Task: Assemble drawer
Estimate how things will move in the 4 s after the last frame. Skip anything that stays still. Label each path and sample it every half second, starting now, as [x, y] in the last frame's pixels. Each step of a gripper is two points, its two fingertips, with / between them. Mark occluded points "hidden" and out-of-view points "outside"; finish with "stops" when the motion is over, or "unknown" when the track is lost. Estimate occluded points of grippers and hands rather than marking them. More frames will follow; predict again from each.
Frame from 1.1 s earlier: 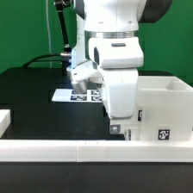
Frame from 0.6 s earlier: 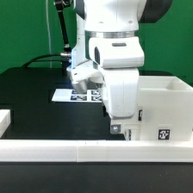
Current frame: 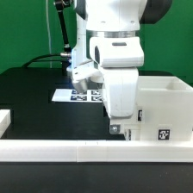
white drawer tray with knob: [141, 109] [141, 109] [141, 109] [141, 109] [152, 109] [156, 109] [157, 108] [156, 109] [156, 109]
gripper: [113, 130]/[107, 116] [114, 131]/[107, 117] [100, 131]/[95, 117] [101, 128]/[97, 115] [123, 127]/[118, 114] [127, 127]/[121, 113] [128, 127]/[122, 112] [102, 126]/[98, 111] [81, 117]/[81, 106]

